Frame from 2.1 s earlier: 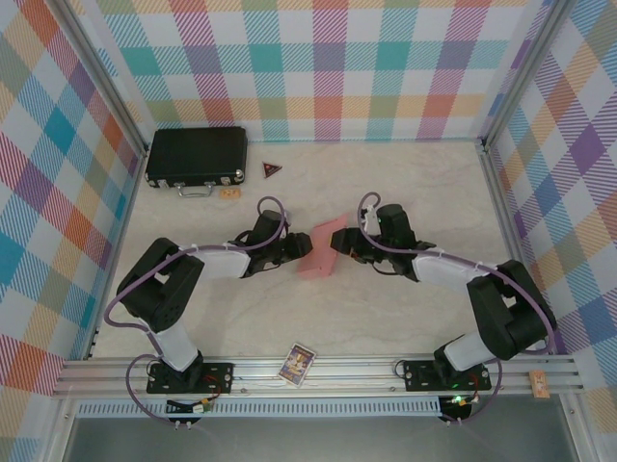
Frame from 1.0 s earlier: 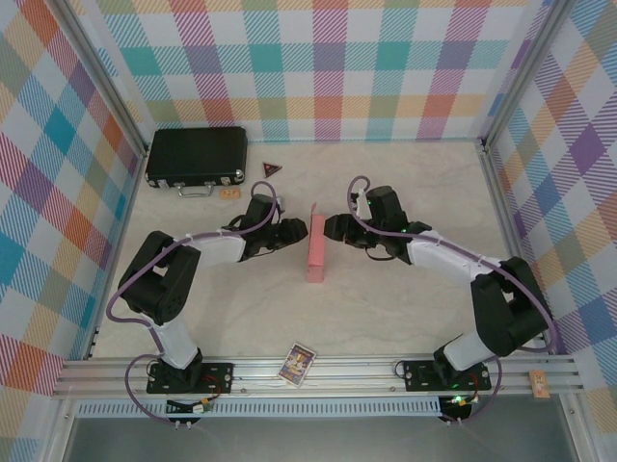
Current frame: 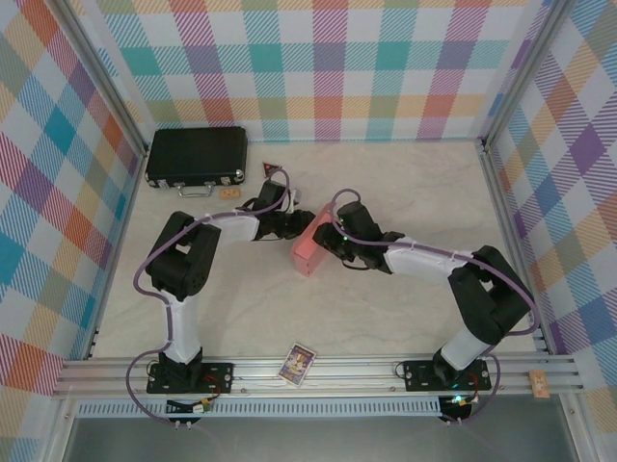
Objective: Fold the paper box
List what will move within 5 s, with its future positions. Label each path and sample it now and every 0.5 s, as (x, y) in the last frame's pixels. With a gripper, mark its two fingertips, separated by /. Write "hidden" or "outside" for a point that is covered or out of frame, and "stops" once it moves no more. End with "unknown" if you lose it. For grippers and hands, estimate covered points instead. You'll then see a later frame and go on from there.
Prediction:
pink paper box: (314, 243) (320, 245) (314, 248) (289, 248) (289, 248) (288, 245) (284, 243) (286, 245) (287, 247) (288, 247) (291, 243)
robot's left gripper: (309, 230)/(318, 227) (304, 219)/(317, 217) (294, 207)/(310, 206) (283, 220)/(298, 219) (260, 235)/(271, 233) (264, 234)/(267, 233) (262, 231)/(264, 229) (262, 234)/(265, 232) (257, 243)/(265, 238) (257, 246)/(268, 241) (268, 239)/(270, 238)
robot's right gripper: (316, 237)/(326, 244) (330, 243)/(345, 252) (332, 248)/(346, 255) (318, 235)/(331, 242) (325, 252)/(333, 256) (315, 246)/(320, 250) (307, 244)/(311, 248) (307, 241)/(311, 245) (320, 249)/(331, 255) (303, 240)/(315, 246) (296, 241)/(305, 246)

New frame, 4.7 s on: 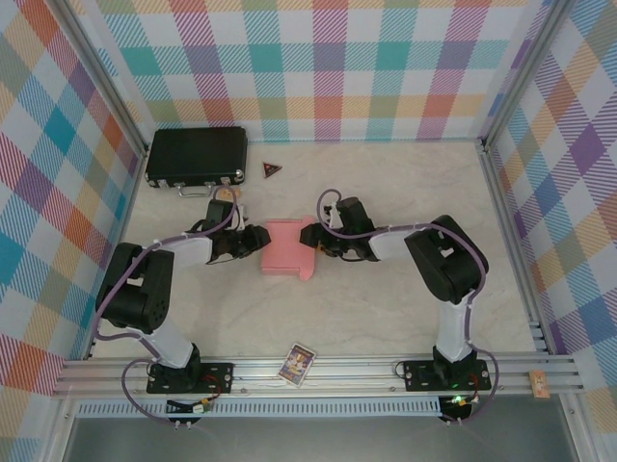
pink paper box: (288, 247) (293, 240) (298, 236) (300, 236) (301, 235) (302, 234) (302, 234) (303, 234) (304, 235) (307, 235) (314, 239)
robot's left gripper: (263, 244)/(269, 241) (272, 237)/(274, 236) (286, 246)/(290, 243) (284, 241)/(288, 239) (283, 233)/(287, 230) (294, 222)/(299, 219) (286, 217)/(294, 213) (270, 190)/(299, 188) (287, 217)/(317, 229) (300, 224)/(315, 234) (315, 227)/(323, 236)
robot's right gripper: (299, 240)/(310, 246) (298, 236)/(307, 241) (290, 223)/(298, 227) (288, 223)/(299, 226) (316, 221)/(325, 223) (312, 251)/(319, 253) (310, 252)/(317, 255) (331, 246)/(338, 249) (367, 246)/(375, 249) (372, 248)/(381, 252) (383, 250)/(391, 254)

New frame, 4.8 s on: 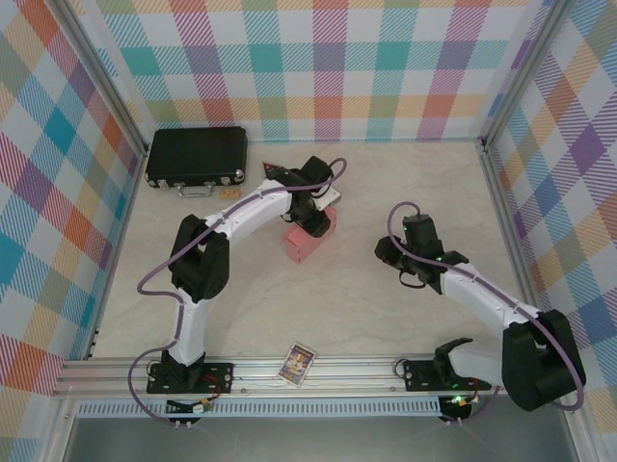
pink paper box: (309, 235) (320, 245) (330, 255) stops
robot's left gripper: (310, 223)/(320, 231) (323, 237)/(327, 249) (336, 247)/(335, 263) (336, 236)/(336, 260) (284, 184)/(310, 200) (275, 230)/(297, 226) (288, 231)/(305, 226) (291, 237)/(307, 233) (294, 238)/(307, 235) (296, 239)/(309, 236) (290, 236)/(309, 232)
robot's right gripper: (380, 248)/(388, 252) (387, 251)/(395, 255) (391, 256)/(400, 260) (385, 248)/(397, 252) (369, 223)/(383, 225) (361, 233)/(375, 235) (358, 236)/(371, 238) (358, 243)/(371, 244) stops

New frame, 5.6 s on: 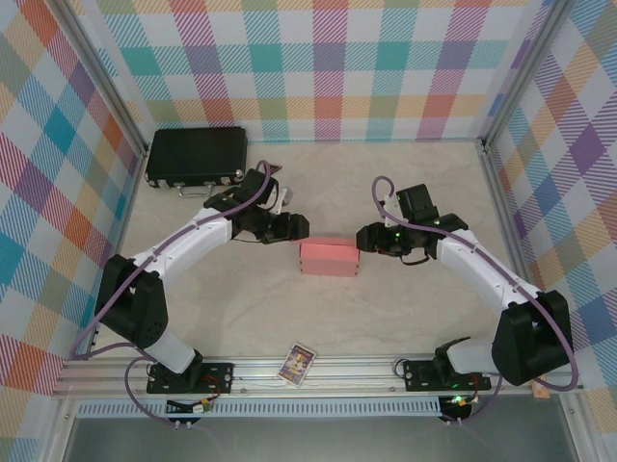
robot's left gripper: (288, 237)/(307, 234) (297, 239)/(311, 237) (300, 240)/(313, 238) (300, 239)/(313, 236) (295, 242)/(311, 239) (289, 242)/(308, 239) (286, 242)/(307, 240) (290, 248)/(310, 245) (297, 247)/(312, 245) (302, 246)/(313, 244) (304, 246)/(311, 245)

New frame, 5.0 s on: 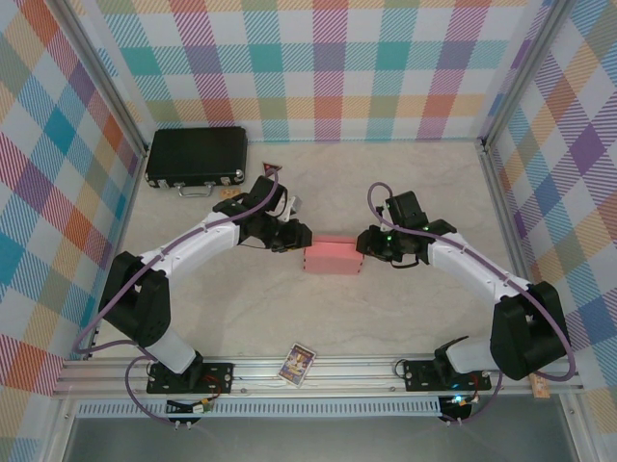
robot's left gripper: (304, 246)/(311, 244) (303, 247)/(308, 246) (301, 252)/(307, 251) (301, 252)/(307, 251) (301, 254)/(307, 253) (299, 259)/(305, 258) (300, 257)/(307, 257) (298, 249)/(312, 249) (294, 242)/(316, 240) (300, 240)/(318, 238) (303, 240)/(317, 239)
robot's right gripper: (358, 248)/(365, 250) (358, 249)/(363, 251) (357, 250)/(364, 251) (359, 251)/(367, 252) (360, 252)/(365, 252) (360, 254)/(371, 255) (360, 251)/(373, 252) (364, 244)/(378, 246) (357, 240)/(371, 243) (354, 241)/(367, 244) (355, 242)/(365, 244)

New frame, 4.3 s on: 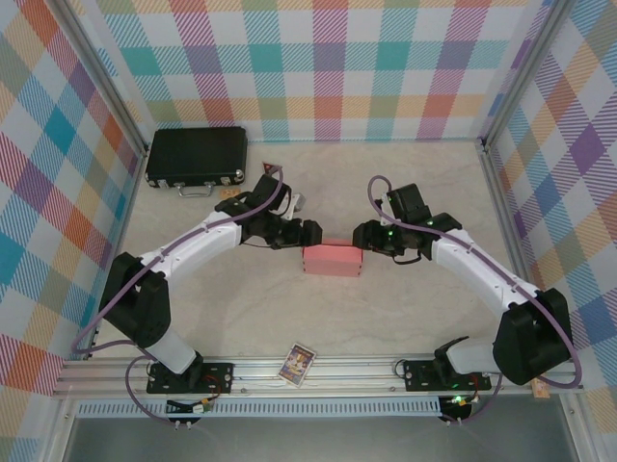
robot's left gripper: (297, 242)/(318, 240) (302, 240)/(318, 239) (303, 242)/(315, 241) (299, 252)/(310, 251) (297, 256)/(306, 255) (297, 258)/(305, 257) (290, 238)/(307, 235) (294, 237)/(310, 234) (298, 241)/(308, 239) stops

